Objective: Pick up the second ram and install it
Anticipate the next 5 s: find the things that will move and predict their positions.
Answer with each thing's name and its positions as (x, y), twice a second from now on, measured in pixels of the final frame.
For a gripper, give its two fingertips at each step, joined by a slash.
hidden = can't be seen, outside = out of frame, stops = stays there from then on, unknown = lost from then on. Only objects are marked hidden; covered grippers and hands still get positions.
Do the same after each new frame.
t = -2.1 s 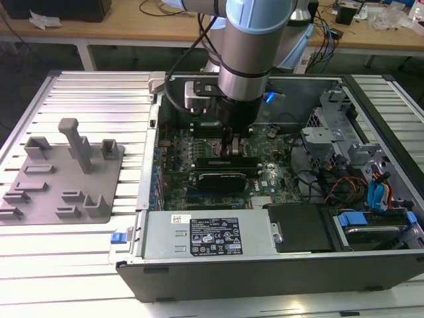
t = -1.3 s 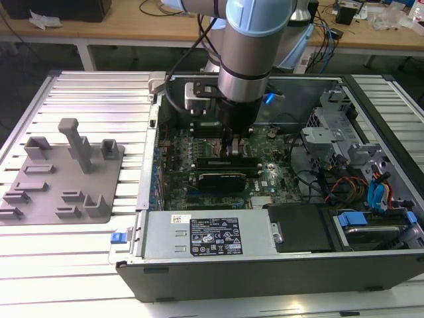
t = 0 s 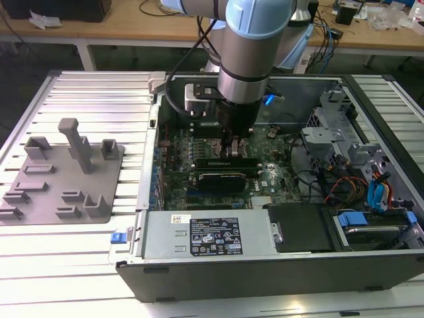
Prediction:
gripper: (219, 171)/(219, 171) (219, 171)/(219, 171) (218, 172)/(218, 172) (218, 173)/(218, 173) (218, 171)/(218, 176) (218, 168)/(219, 174) (219, 163)/(220, 168) (221, 163)/(222, 168) (226, 163)/(226, 168) stops

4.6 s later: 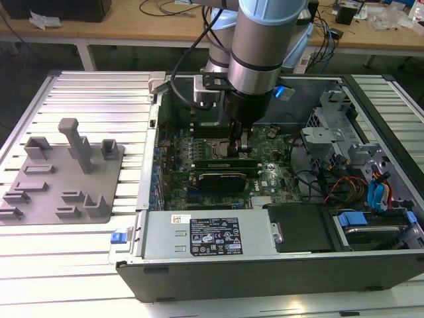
gripper: (226, 165)/(226, 165) (227, 165)/(227, 165) (227, 165)/(227, 165) (229, 165)/(229, 165) (233, 165)/(233, 165) (238, 165)/(238, 165) (244, 165)/(244, 165) (251, 165)/(251, 165) (252, 167)/(252, 167) (251, 169)/(251, 169) (250, 170)/(250, 170)

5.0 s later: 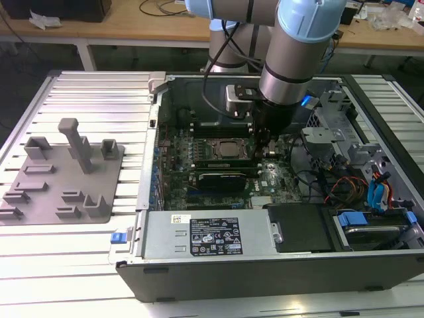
gripper: (250, 170)/(250, 170) (250, 171)/(250, 171) (250, 171)/(250, 171) (251, 167)/(251, 167) (250, 166)/(250, 166) (238, 166)/(238, 166) (221, 166)/(221, 166) (211, 167)/(211, 167) (211, 167)/(211, 167) stops

